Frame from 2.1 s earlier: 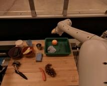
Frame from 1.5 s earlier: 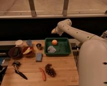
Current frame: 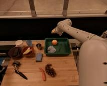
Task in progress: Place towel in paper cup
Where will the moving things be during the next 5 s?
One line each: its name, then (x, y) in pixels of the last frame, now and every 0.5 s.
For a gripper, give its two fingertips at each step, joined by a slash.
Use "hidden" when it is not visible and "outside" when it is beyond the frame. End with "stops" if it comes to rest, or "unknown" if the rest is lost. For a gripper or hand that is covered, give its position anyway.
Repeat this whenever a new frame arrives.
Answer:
small grey-blue towel: (52, 49) (52, 49) (52, 49) (52, 49) (52, 49) (52, 49) (52, 49) (52, 49) (51, 50) (49, 49) (49, 47)
robot's right gripper: (52, 33)/(59, 35) (51, 36)/(59, 38) (51, 40)/(59, 41) (49, 45)/(57, 46) (48, 47)/(56, 48) (48, 47)/(56, 49) (48, 48)/(56, 49) (48, 48)/(56, 50) (47, 50)/(53, 51) (49, 50)/(50, 50) (50, 46)/(51, 46)

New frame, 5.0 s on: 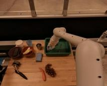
small grey-blue towel: (49, 47) (45, 41) (40, 37) (37, 36) (33, 36) (29, 36) (24, 37) (20, 37) (18, 39) (16, 40) (15, 40)
robot's right gripper: (50, 46)/(51, 46) (48, 40)/(49, 40) (39, 35)/(39, 35) (36, 34)/(37, 34) (36, 35)/(36, 35) (29, 37)/(29, 37) (24, 38)/(24, 38) (22, 39)/(22, 39) (20, 39)/(20, 39) (18, 41)/(18, 41) (16, 41)/(17, 41)

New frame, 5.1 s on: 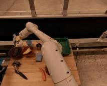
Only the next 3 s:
small grey-blue towel: (15, 39) (15, 38) (15, 39) (16, 39) (16, 39) (15, 41) (16, 41)
robot's right gripper: (16, 41)/(17, 41) (16, 40)/(17, 40) (17, 41)/(17, 41) (16, 42)/(19, 41) (14, 42)/(22, 40) (15, 42)/(22, 39) (16, 38)/(23, 36)

